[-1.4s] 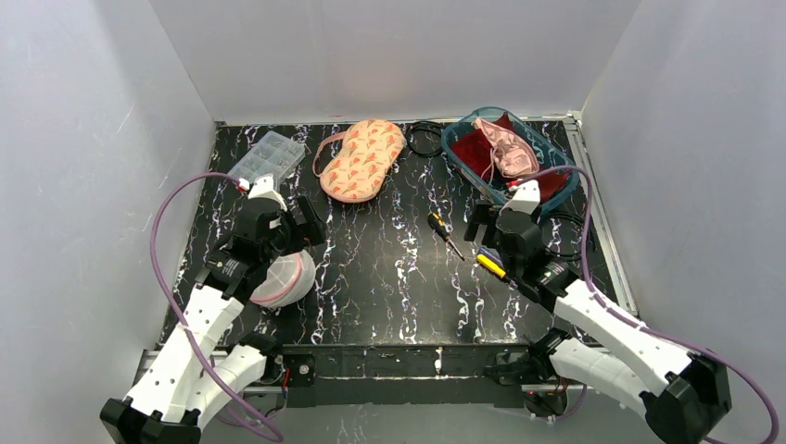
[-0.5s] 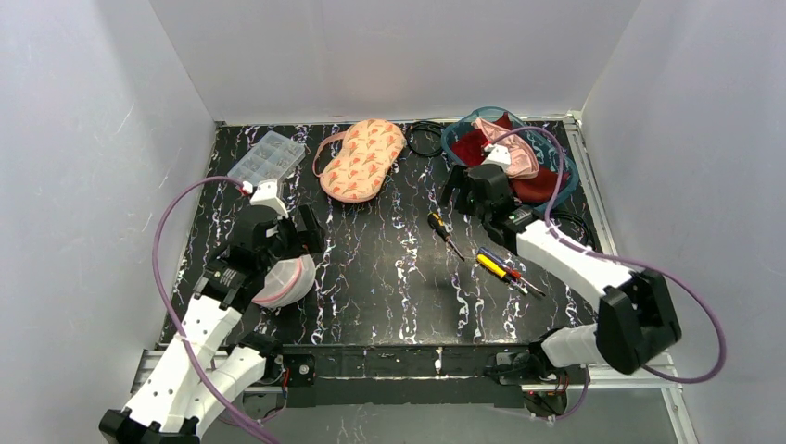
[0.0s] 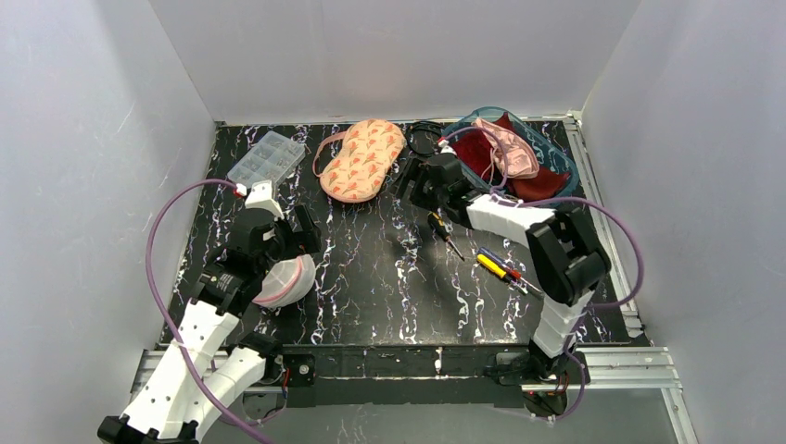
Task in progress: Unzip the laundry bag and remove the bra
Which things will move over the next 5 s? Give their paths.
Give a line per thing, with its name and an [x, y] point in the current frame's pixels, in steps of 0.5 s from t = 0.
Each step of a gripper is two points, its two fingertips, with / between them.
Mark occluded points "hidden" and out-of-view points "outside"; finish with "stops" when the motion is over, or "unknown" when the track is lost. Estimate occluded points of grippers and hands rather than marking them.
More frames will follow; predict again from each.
peach patterned laundry bag: [361, 161] [361, 165] [361, 170] [375, 185] [401, 237] [394, 261] [391, 271] [390, 270] [389, 269] [387, 272] [386, 275]
robot's left gripper: [282, 236]/[319, 229] [280, 237]/[318, 229] [279, 238]/[317, 230] [277, 237]/[314, 229] [299, 237]/[332, 234] [335, 274]/[364, 275] [315, 271]/[348, 269] [341, 292]/[372, 292] [347, 298]/[379, 296] [339, 292]/[372, 292] [330, 296]/[363, 296]
robot's right gripper: [389, 189]/[411, 198] [368, 190]/[384, 204] [368, 193]/[371, 195] [381, 187]/[381, 187] [422, 252]/[422, 252] [434, 286]/[434, 286] [426, 268]/[449, 263] [438, 293]/[459, 292] [431, 278]/[442, 278] [426, 287]/[449, 285] [396, 230]/[419, 226]

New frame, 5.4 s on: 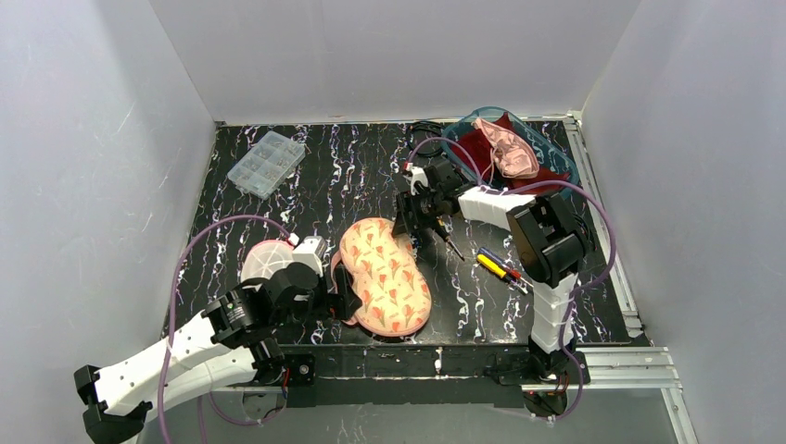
peach patterned laundry bag: [384, 277] [391, 274] [398, 270] [402, 265] [398, 266] [402, 264] [408, 265] [406, 266] [395, 268] [389, 269] [387, 269]
robot's left gripper: [328, 298]/[361, 301] [326, 301]/[359, 304] [337, 296]/[371, 296] [346, 291]/[378, 286] [345, 316]/[377, 310] [352, 321]/[384, 317] [356, 311]/[383, 308] [348, 282]/[374, 277] [338, 275]/[372, 264] [366, 310]/[397, 297] [369, 309]/[394, 291]
robot's right gripper: [392, 235]/[406, 231] [411, 254]/[411, 254] [439, 264]/[439, 264] [447, 260]/[447, 260] [436, 256]/[461, 267] [441, 239]/[463, 243] [450, 252]/[450, 252] [449, 279]/[449, 279] [429, 282]/[447, 290] [426, 293]/[439, 300] [419, 291]/[439, 301]

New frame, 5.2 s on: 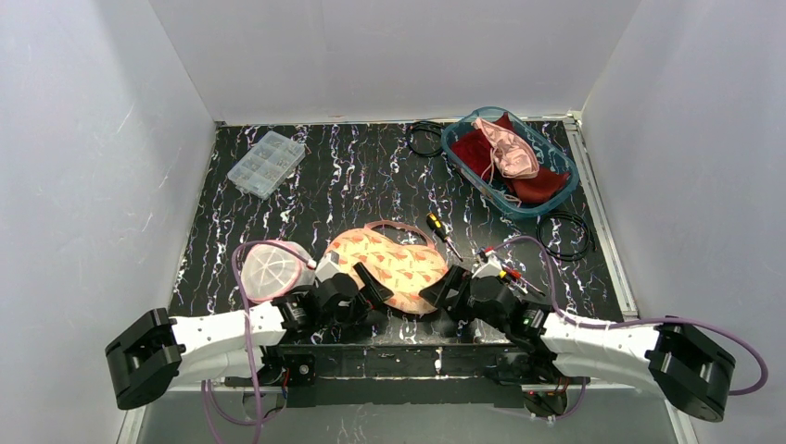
robot's left gripper: [366, 310]/[391, 292] [364, 312]/[387, 293] [366, 308]/[388, 288] [375, 293]/[390, 270] [375, 284]/[380, 277] [376, 270]/[377, 269] [357, 265]/[359, 264] [359, 261]/[361, 260] [351, 258]/[352, 255] stops
robot's right gripper: [421, 291]/[443, 300] [424, 292]/[430, 295] [419, 287]/[420, 288] [415, 284]/[416, 286] [418, 282]/[420, 286] [422, 265]/[448, 271] [427, 275]/[450, 267] [393, 305]/[411, 292] [395, 300]/[408, 294] [388, 294]/[401, 289] [386, 293]/[400, 286]

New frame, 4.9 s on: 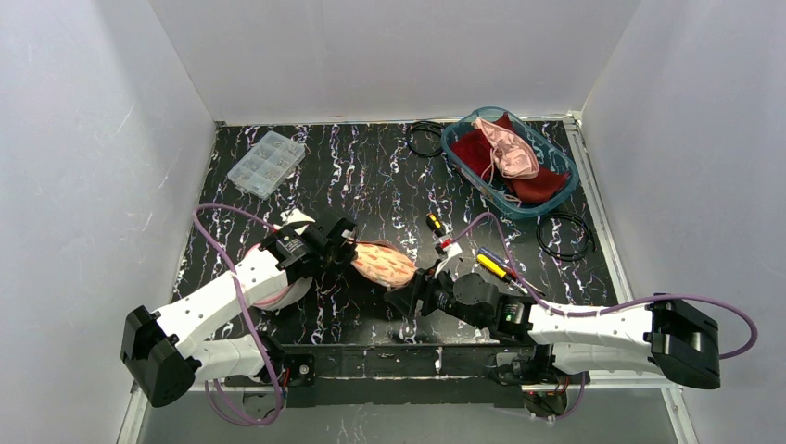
robot's left gripper: [352, 257]/[354, 255] [356, 257]/[357, 255] [355, 274]/[366, 265] [360, 273]/[361, 272] [364, 266]/[365, 264] [364, 267]/[365, 266] [363, 272]/[365, 271] [354, 293]/[371, 276] [355, 293]/[371, 272] [361, 281]/[369, 270] [362, 271]/[363, 269]
robot's right gripper: [385, 293]/[400, 286] [386, 290]/[403, 281] [391, 290]/[409, 285] [393, 298]/[411, 290] [404, 292]/[421, 285] [413, 281]/[428, 290] [404, 284]/[415, 295] [403, 278]/[403, 278] [407, 275]/[407, 276] [407, 274]/[407, 274] [406, 271]/[414, 282]

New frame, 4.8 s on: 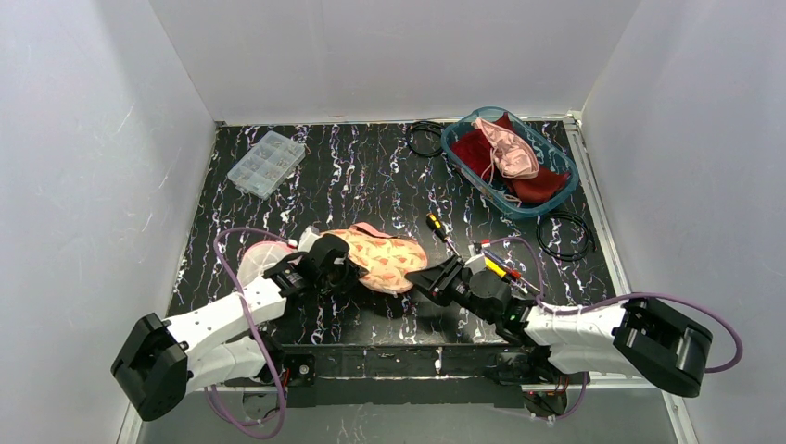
peach patterned laundry bag: [376, 260] [385, 257] [389, 256] [384, 258] [379, 252] [375, 248] [373, 246] [372, 245] [372, 245] [372, 245] [386, 245]
robot's left gripper: [364, 272]/[365, 270] [356, 265]/[358, 263] [359, 265]/[360, 263] [354, 266]/[355, 264] [346, 259]/[347, 257] [342, 258]/[343, 256] [341, 257]/[342, 255] [340, 257]/[341, 255] [340, 257]/[341, 254] [341, 257]/[342, 255] [359, 249]/[360, 247]
robot's right gripper: [407, 273]/[409, 277] [410, 278]/[425, 278] [399, 281]/[411, 275] [391, 280]/[399, 276] [388, 282]/[399, 274] [382, 277]/[393, 270] [376, 271]/[385, 265] [378, 269]/[382, 267] [379, 270]/[379, 270] [395, 267]/[395, 267] [416, 277]/[416, 277]

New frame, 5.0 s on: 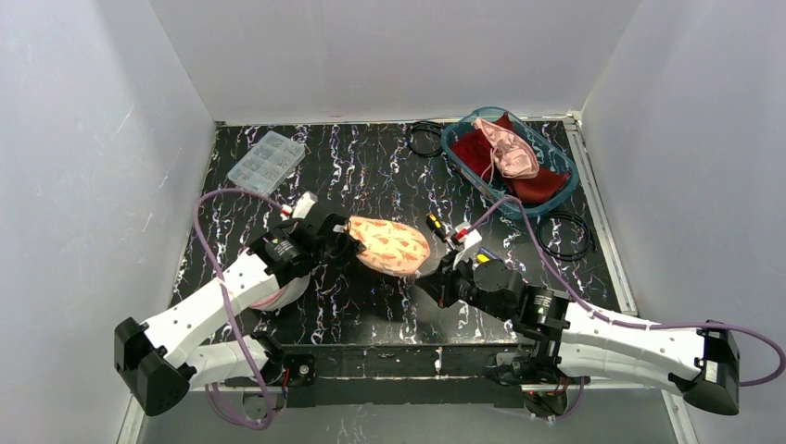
peach patterned laundry bag: [387, 245] [394, 257] [385, 261] [377, 260] [376, 260] [378, 262] [390, 258] [401, 255] stops
robot's left gripper: [361, 248]/[362, 247] [373, 267]/[396, 261] [357, 304]/[382, 286] [366, 310]/[388, 292] [374, 294]/[377, 291] [372, 293]/[374, 292] [380, 289]/[382, 287] [377, 283]/[397, 272] [369, 311]/[393, 296] [372, 303]/[384, 294] [377, 293]/[378, 291]
robot's right gripper: [417, 279]/[417, 279] [423, 305]/[423, 305] [409, 312]/[409, 312] [393, 313]/[393, 313] [393, 315]/[393, 315] [404, 312]/[404, 312] [423, 310]/[423, 310] [425, 314]/[425, 314] [409, 314]/[409, 314] [395, 316]/[395, 316] [402, 315]/[402, 315]

